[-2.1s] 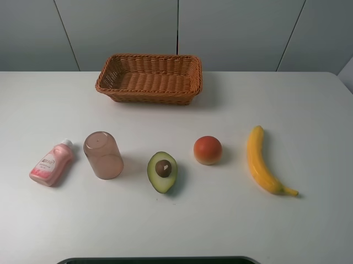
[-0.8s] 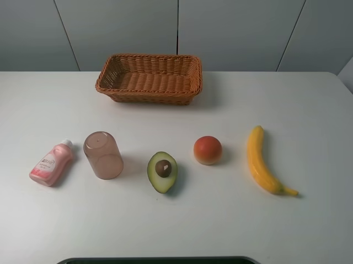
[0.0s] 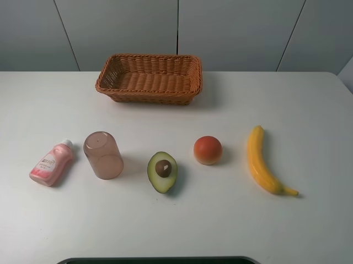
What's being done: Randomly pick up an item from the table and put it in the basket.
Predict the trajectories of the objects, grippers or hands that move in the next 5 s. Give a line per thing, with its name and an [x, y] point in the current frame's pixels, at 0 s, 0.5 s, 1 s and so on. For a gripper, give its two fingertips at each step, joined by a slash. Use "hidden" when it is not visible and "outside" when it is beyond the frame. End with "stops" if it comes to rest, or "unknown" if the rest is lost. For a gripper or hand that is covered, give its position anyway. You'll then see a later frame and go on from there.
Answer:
yellow banana: [263, 166] [263, 166] [263, 166] [263, 166] [263, 166] [263, 166] [263, 166] [263, 166] [262, 165] [259, 163] [259, 118]
black robot gripper: outside outside [336, 122]/[352, 114] [312, 131]/[336, 123] [272, 146]/[307, 138] [249, 158]/[285, 147] [238, 166]/[273, 154] [237, 171]/[270, 160] [242, 169]/[264, 161] [247, 167]/[261, 161] [247, 124]/[261, 117]

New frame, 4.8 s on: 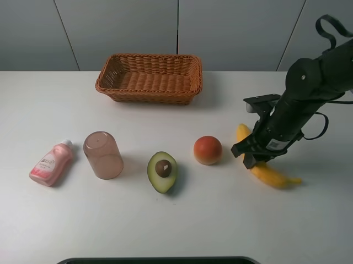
yellow banana: [260, 162] [258, 69] [212, 27] [157, 43] [147, 59] [148, 79] [148, 87] stops
black robot gripper: [247, 167]/[261, 160] [246, 77]/[260, 70] [203, 41]/[216, 31] [152, 66]/[162, 54] [143, 83]/[152, 69] [145, 93]/[149, 81] [149, 88]/[140, 82] [156, 62]/[145, 57] [192, 9]/[188, 3] outside outside

